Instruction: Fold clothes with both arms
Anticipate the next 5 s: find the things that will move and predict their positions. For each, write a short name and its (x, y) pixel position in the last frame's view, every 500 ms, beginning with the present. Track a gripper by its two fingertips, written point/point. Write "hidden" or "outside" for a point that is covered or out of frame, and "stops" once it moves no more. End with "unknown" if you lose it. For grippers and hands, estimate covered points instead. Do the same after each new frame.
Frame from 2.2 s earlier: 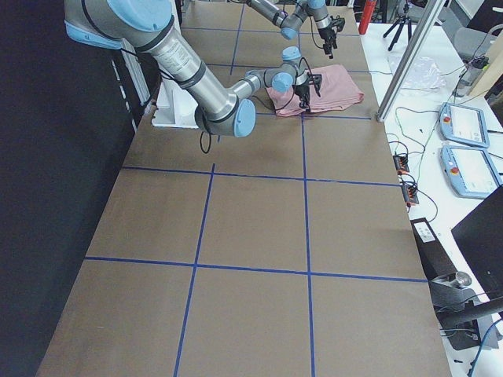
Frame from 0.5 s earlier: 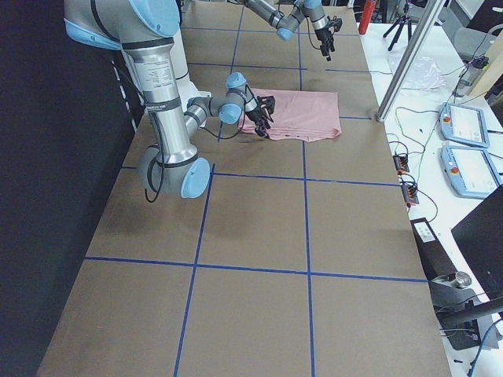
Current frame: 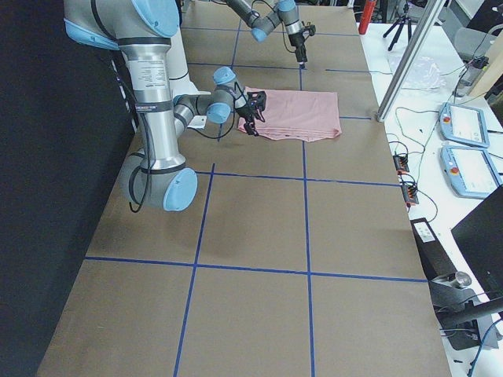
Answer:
robot's left gripper: (304, 64)/(302, 70) (261, 76)/(260, 81) (248, 86)/(248, 91) (248, 90)/(248, 94) stops
robot's right gripper: (259, 120)/(258, 136) (258, 120)/(256, 135) (257, 120)/(256, 135) (257, 119)/(255, 134) (256, 119)/(255, 134) (256, 119)/(254, 135) (251, 114)/(246, 128) (250, 116)/(245, 126) (250, 116)/(246, 124) (250, 120)/(246, 128) (251, 120)/(247, 128)

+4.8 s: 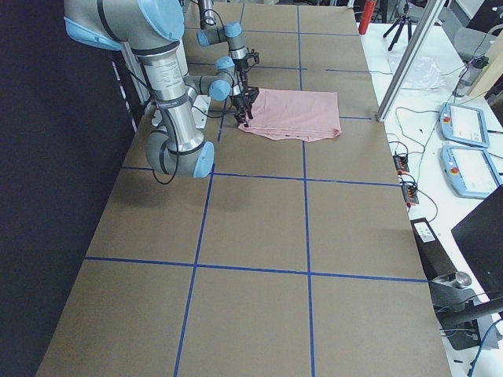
pink cloth: (292, 115) (292, 115) (292, 115) (292, 115) (292, 115) (292, 115) (292, 115) (291, 113) (288, 112) (281, 110) (274, 109)
robot's left gripper: (247, 94)/(247, 94) (247, 94)/(247, 94) (247, 95)/(247, 95) (247, 95)/(247, 95) (247, 95)/(247, 95) (247, 95)/(247, 95) (247, 95)/(247, 95) (247, 94)/(247, 95) (242, 81)/(242, 81) (233, 58)/(233, 58) (257, 64)/(257, 64)
robot's right gripper: (251, 120)/(247, 127) (251, 121)/(247, 128) (251, 120)/(247, 128) (250, 121)/(246, 129) (249, 122)/(245, 129) (248, 124)/(246, 128) (247, 125)/(247, 125) (248, 123)/(247, 123) (244, 109)/(244, 109) (235, 96)/(235, 97) (247, 100)/(246, 101)

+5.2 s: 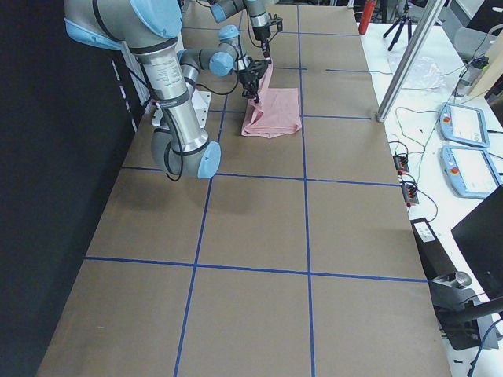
robot's left gripper: (268, 65)/(268, 65) (285, 77)/(285, 77) (291, 83)/(291, 83) (309, 70)/(308, 76) (311, 60)/(308, 70) (315, 33)/(309, 42) (313, 3)/(306, 12) outside outside stops
robot's right gripper: (257, 102)/(256, 103) (282, 114)/(282, 114) (291, 118)/(291, 119) (310, 114)/(309, 123) (311, 110)/(310, 122) (314, 125)/(317, 140) (315, 167)/(323, 186) (298, 221)/(302, 245) (277, 247)/(275, 275) (271, 253)/(268, 281) (270, 254)/(266, 282)

